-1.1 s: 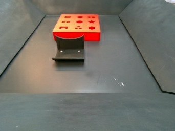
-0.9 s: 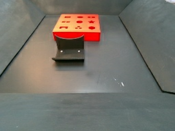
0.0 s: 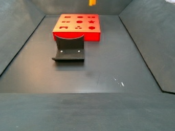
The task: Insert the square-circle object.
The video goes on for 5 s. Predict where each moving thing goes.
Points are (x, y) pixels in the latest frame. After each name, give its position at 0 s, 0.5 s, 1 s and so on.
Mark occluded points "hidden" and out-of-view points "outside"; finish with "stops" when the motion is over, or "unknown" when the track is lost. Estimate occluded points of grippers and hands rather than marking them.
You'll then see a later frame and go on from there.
yellow square-circle peg: (92, 2) (94, 6) (93, 6) (92, 6) (91, 6) (92, 7) (92, 7) (92, 7) (92, 8) (92, 9) (93, 10)

